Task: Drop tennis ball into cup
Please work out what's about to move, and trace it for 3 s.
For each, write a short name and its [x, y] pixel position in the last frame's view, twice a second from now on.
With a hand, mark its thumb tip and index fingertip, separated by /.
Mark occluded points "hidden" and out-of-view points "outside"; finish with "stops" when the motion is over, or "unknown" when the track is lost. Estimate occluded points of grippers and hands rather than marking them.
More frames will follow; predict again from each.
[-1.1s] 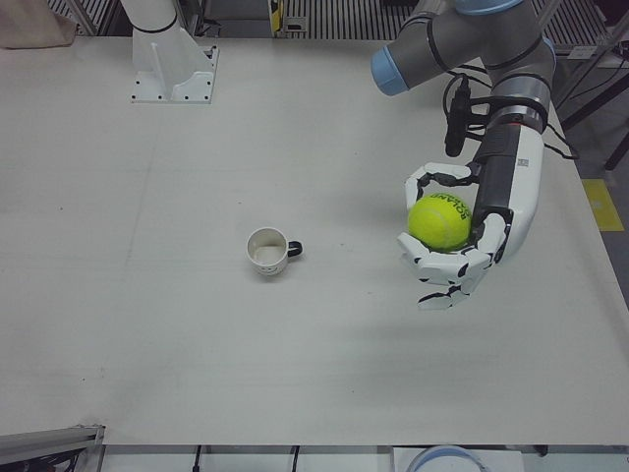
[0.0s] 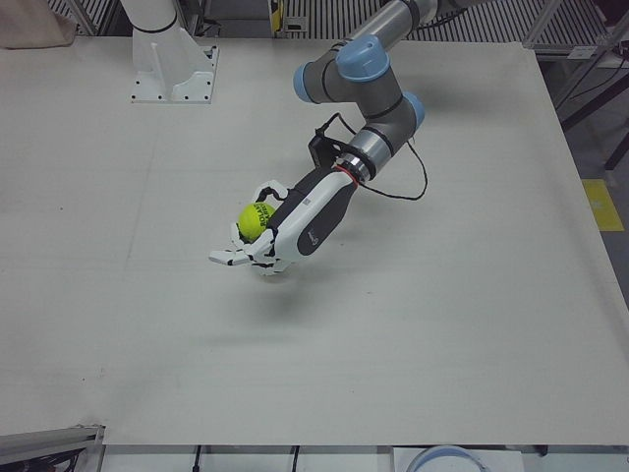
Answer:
yellow tennis ball: [257, 221] [260, 221] [263, 221] [265, 236] [267, 251] stops
white robot hand: [255, 202]/[210, 257] [249, 204]/[214, 261] [246, 206]/[219, 265] [260, 211]/[236, 268] [274, 217]/[253, 270] [349, 231]/[344, 293] [404, 240]/[409, 310]

